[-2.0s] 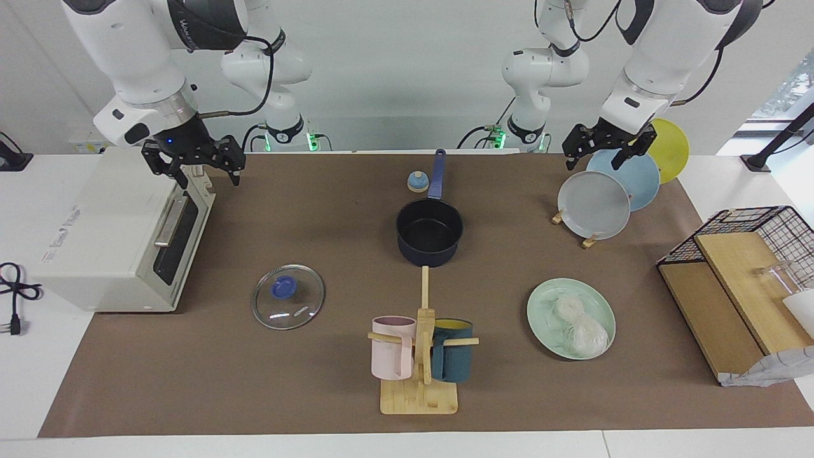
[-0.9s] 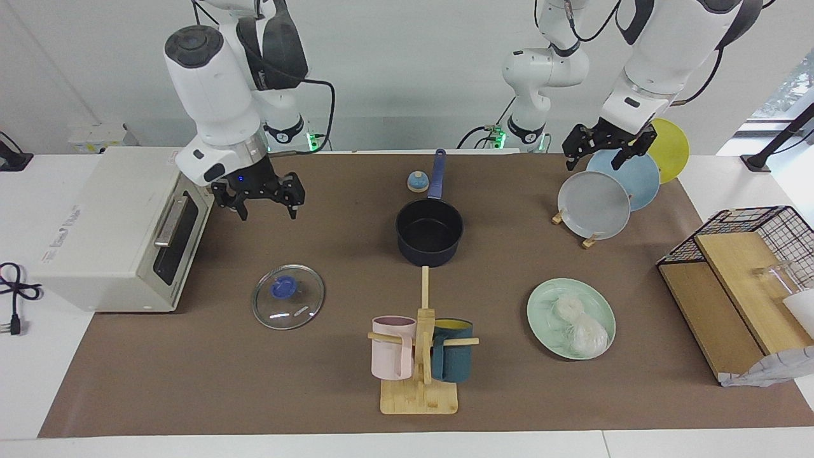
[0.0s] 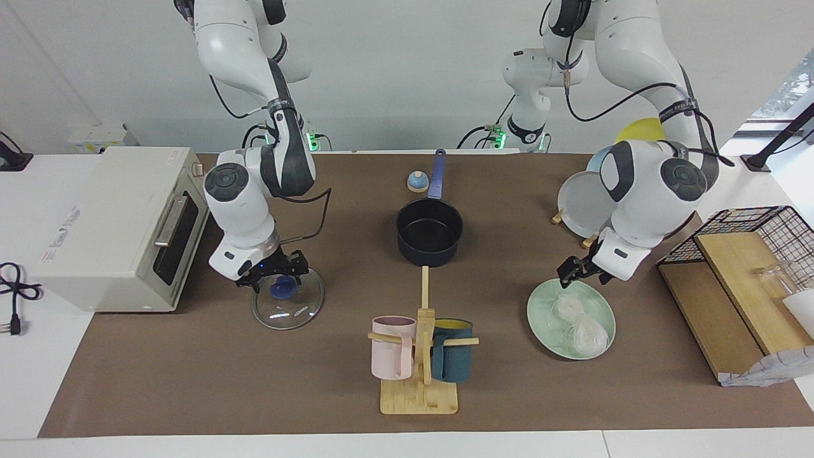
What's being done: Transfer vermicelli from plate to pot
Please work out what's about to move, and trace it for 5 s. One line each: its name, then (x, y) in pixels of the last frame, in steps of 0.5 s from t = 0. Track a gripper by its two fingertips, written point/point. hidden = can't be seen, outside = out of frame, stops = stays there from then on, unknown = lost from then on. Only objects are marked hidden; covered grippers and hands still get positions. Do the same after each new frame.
glass lid with blue knob: (289, 296) (289, 296) (289, 296) (289, 296) (289, 296) (295, 296) (292, 280) (297, 253) (300, 252) (311, 246) (366, 231)
white vermicelli bundle: (580, 324) (580, 325) (582, 327) (585, 330) (583, 324) (540, 239) (435, 203) (438, 220) (437, 229) stops
robot's left gripper: (567, 283)/(603, 279) (573, 317)/(606, 308) (568, 328)/(600, 317) (572, 327)/(588, 322) (581, 321)/(590, 318) (529, 227)/(539, 225) (426, 190)/(435, 189) (429, 212)/(437, 211) (427, 229)/(435, 228) (451, 207)/(481, 202) (585, 174)/(623, 173)
robot's right gripper: (259, 290)/(297, 282) (265, 292)/(302, 285) (266, 292)/(302, 285) (268, 293)/(301, 286) (274, 293)/(300, 287) (279, 292)/(305, 286) (273, 274)/(300, 268) (280, 245)/(308, 241) (284, 244)/(312, 240) (289, 240)/(317, 236) (351, 219)/(378, 218)

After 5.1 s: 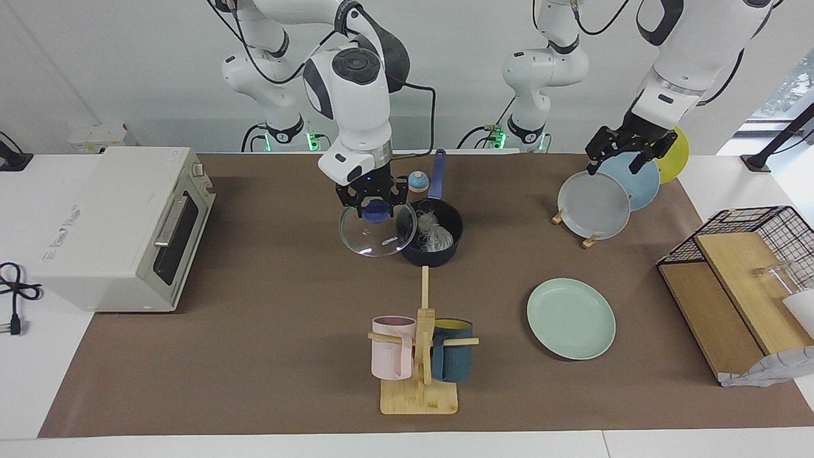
glass lid with blue knob: (378, 228) (422, 226) (437, 229) (432, 225) stops
robot's right gripper: (361, 216)/(389, 215) (421, 221)/(446, 222) (427, 220)/(452, 221) (421, 214)/(446, 217) (424, 214)/(448, 217) (420, 207)/(444, 210) (419, 210)/(443, 212) (420, 212)/(443, 214) stops

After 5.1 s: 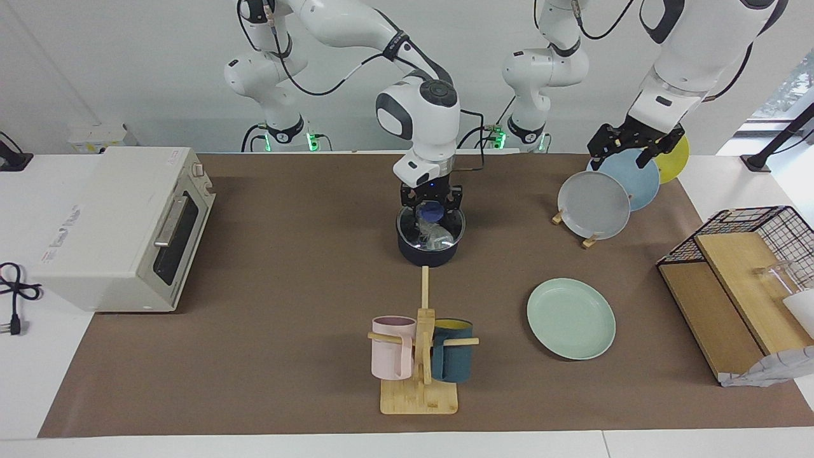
robot's right gripper: (415, 216)/(444, 219) (411, 215)/(446, 218) (407, 218)/(441, 220) (405, 219)/(440, 221) (409, 219)/(444, 222) (413, 222)/(449, 225) (398, 227)/(435, 231) (324, 189)/(364, 196) (215, 158)/(260, 161) (187, 157)/(232, 161) (185, 164)/(230, 168)

